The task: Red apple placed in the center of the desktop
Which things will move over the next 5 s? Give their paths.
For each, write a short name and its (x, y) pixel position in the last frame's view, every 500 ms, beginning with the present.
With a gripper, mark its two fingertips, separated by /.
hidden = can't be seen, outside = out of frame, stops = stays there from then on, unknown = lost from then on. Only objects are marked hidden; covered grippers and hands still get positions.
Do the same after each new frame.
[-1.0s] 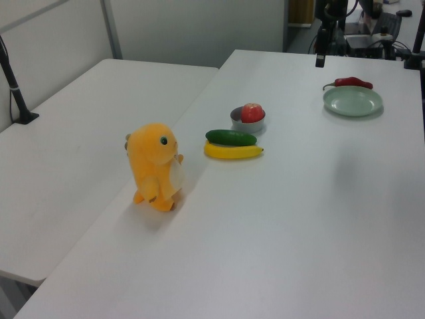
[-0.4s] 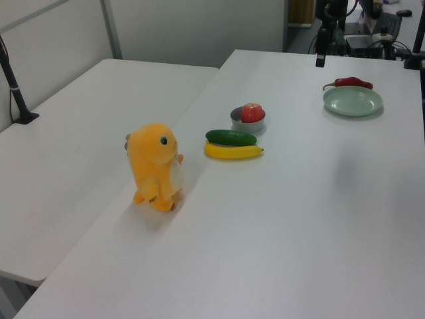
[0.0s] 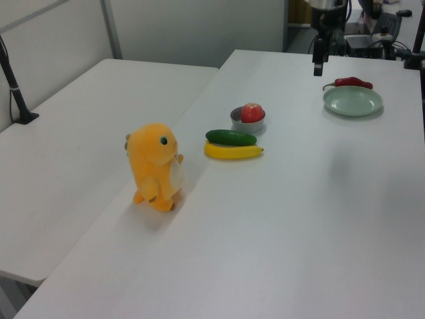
red apple: (252, 114) (252, 114) (252, 114) (252, 114) (251, 115) (249, 113) (250, 100) (274, 67) (317, 78) (325, 111) (328, 135)
gripper: (323, 62)/(317, 75) (292, 68)/(284, 81) (269, 81)/(259, 92) (261, 96)/(251, 108) (257, 104)/(246, 116) (253, 108)/(245, 117) (248, 92)/(240, 101) (275, 59)/(267, 67) (318, 72)/(314, 81) (330, 109)/(327, 120) (324, 127)/(321, 138)

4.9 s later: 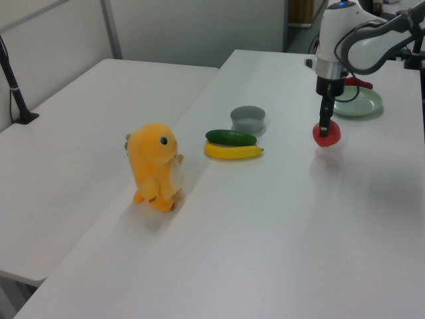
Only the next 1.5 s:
red apple: (327, 134) (333, 141) stops
gripper: (325, 124)/(322, 135) (323, 126)/(320, 140) (318, 105)/(312, 119) (319, 55)/(308, 65)

